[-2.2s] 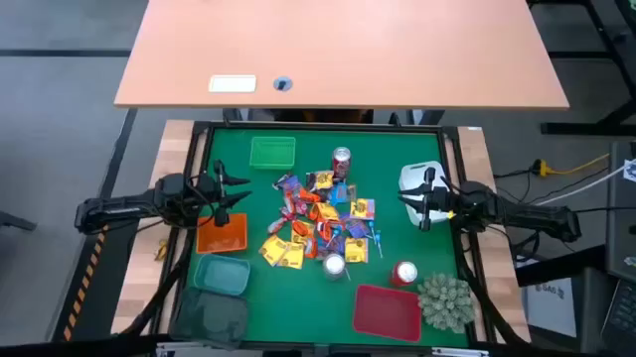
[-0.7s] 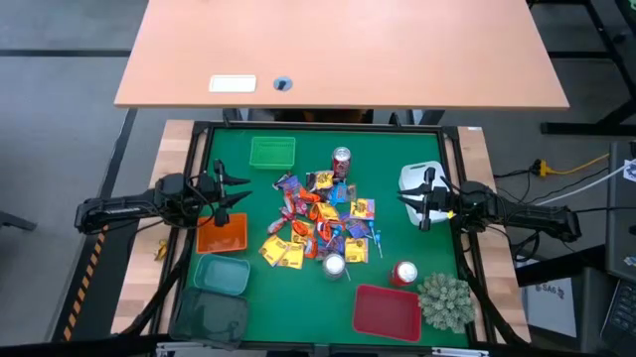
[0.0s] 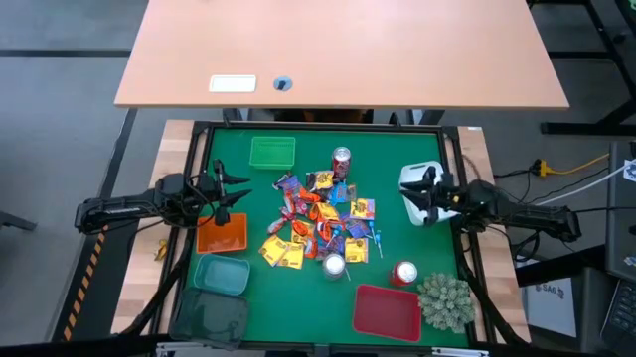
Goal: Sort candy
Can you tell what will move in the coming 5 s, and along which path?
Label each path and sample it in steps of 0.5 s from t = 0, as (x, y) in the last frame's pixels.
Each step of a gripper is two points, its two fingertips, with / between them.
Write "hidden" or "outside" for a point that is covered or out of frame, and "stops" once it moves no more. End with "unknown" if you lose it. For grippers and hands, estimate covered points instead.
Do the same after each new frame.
blue candy packet: (340, 193) (340, 193) (340, 193) (340, 193) (340, 193) (340, 193) (340, 194) (340, 196) (340, 197) (346, 227) (368, 288)
robot's right gripper: (401, 190)/(401, 184) (401, 183)/(402, 168) (366, 194)/(369, 180) (356, 197)/(359, 184) (349, 200)/(352, 187) (350, 202)/(353, 191) (351, 197)/(351, 196) (348, 201)/(349, 200) (346, 196)/(346, 196) (351, 234)/(351, 234) (375, 288)/(375, 288)

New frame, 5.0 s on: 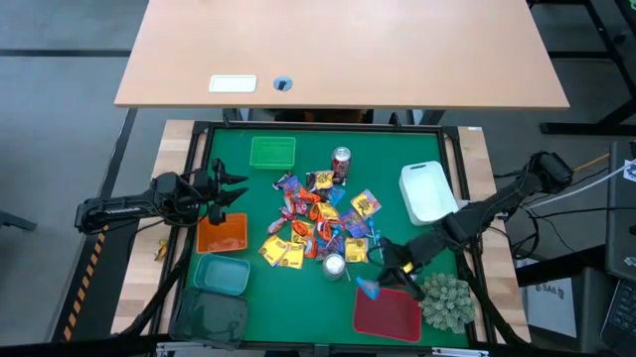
blue candy packet: (368, 288) (384, 308) (386, 307) stops
yellow candy packet: (274, 250) (274, 250) (274, 250) (274, 250) (274, 250) (274, 250) (274, 250) (275, 251) (275, 252) (276, 257) (272, 272)
robot's left gripper: (248, 180)/(248, 189) (247, 181)/(247, 190) (252, 189)/(251, 198) (262, 195)/(261, 205) (285, 224)/(283, 234) (281, 241)/(279, 250) (278, 247)/(277, 256) (277, 249)/(276, 258) (276, 252)/(276, 253) (280, 254)/(280, 254) (280, 274)/(280, 274)
robot's right gripper: (375, 288)/(375, 288) (393, 310)/(393, 310) (395, 314)/(392, 308) (395, 315)/(392, 308) (389, 310)/(386, 302) (387, 311)/(383, 304) (380, 303)/(375, 295) (375, 295)/(371, 286) (373, 290)/(370, 281) (368, 281)/(366, 271) (356, 255)/(356, 246)

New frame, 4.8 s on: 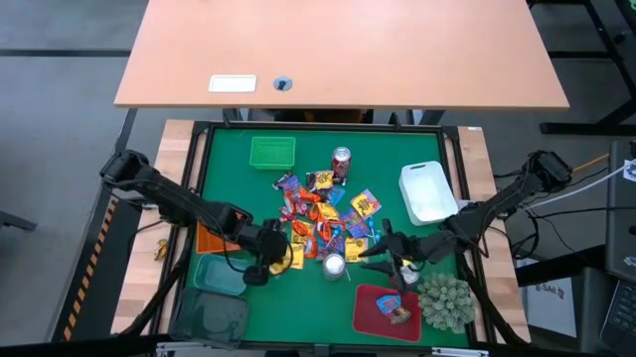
yellow candy packet: (277, 261) (261, 296) hidden (197, 328) (201, 327) (230, 319) stops
robot's left gripper: (282, 265)/(282, 265) (263, 298)/(263, 298) (220, 324)/(220, 324) (204, 327)/(204, 327) (202, 321)/(204, 323) (223, 308)/(228, 315) (243, 294)/(247, 300) (258, 278)/(261, 285) (267, 265)/(270, 273) (268, 263)/(271, 270) (275, 248)/(278, 257)
robot's right gripper: (359, 265)/(358, 256) (356, 233)/(357, 225) (358, 209)/(361, 202) (363, 200)/(366, 194) (363, 204)/(366, 197) (363, 202)/(366, 196) (367, 203)/(370, 196) (364, 205)/(367, 199) (365, 204)/(369, 199) (363, 206)/(366, 203) (359, 205)/(359, 205)

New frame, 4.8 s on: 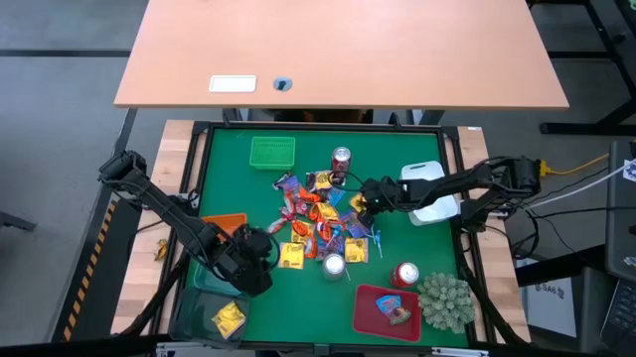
yellow and purple candy packet: (363, 203) (347, 205) (334, 204) (328, 205) (323, 211) (320, 212) (318, 213) (306, 249) (256, 303) hidden hidden
robot's left gripper: (272, 256)/(275, 264) (280, 240)/(282, 249) (300, 222)/(301, 232) (311, 211)/(311, 220) (314, 206)/(313, 215) (314, 204)/(313, 211) (314, 206)/(314, 206) (304, 245)/(304, 245) (249, 303)/(249, 303) (218, 310)/(218, 310) (221, 299)/(223, 305)
robot's right gripper: (363, 205)/(363, 204) (347, 205)/(347, 205) (332, 207)/(332, 207) (327, 208)/(327, 208) (319, 206)/(319, 205) (318, 207)/(318, 207) (318, 207)/(318, 207) (321, 213)/(322, 205) (328, 217)/(330, 209) stops

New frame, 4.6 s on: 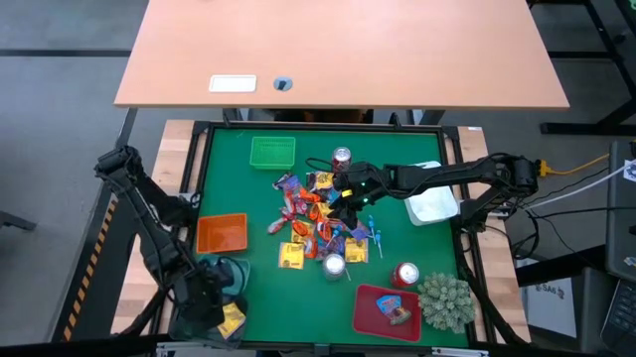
yellow candy packet: (291, 255) (291, 255) (291, 255) (291, 255) hidden hidden hidden (281, 280) (251, 310) hidden (221, 319)
robot's left gripper: (220, 307)/(220, 307) (228, 294)/(230, 301) (268, 250)/(271, 260) (287, 252)/(288, 262) (295, 255)/(296, 265) (295, 256)/(295, 264) (295, 260)/(295, 261) (292, 270)/(292, 270) (250, 313)/(250, 313) (220, 322)/(220, 322) (211, 322)/(212, 324)
robot's right gripper: (328, 217)/(330, 209) (328, 217)/(330, 209) (328, 217)/(330, 209) (329, 217)/(331, 209) (329, 217)/(331, 209) (334, 221)/(335, 214) (350, 218)/(351, 210) (365, 228)/(367, 219) (369, 234)/(370, 224) stops

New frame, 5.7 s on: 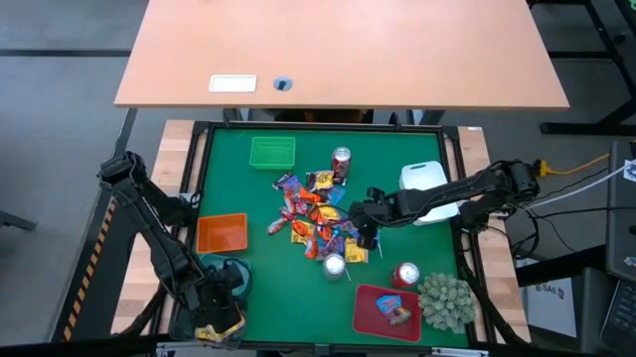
purple candy packet: (355, 225) (355, 225) (355, 225) (356, 223) (363, 241) (371, 260) (385, 300) (395, 315) (373, 321) stops
robot's left gripper: (232, 306)/(235, 313) (238, 301)/(241, 309) (243, 297)/(246, 304) (255, 284)/(259, 291) (274, 256)/(277, 264) (286, 220)/(291, 227) (288, 202)/(293, 209) (287, 195)/(293, 200) stops
robot's right gripper: (357, 226)/(359, 215) (356, 225)/(358, 215) (357, 222)/(357, 220) (358, 219)/(358, 219) (359, 233)/(359, 233) (370, 265)/(370, 265) (383, 302)/(383, 302) (391, 317)/(390, 316) (393, 321)/(388, 312) stops

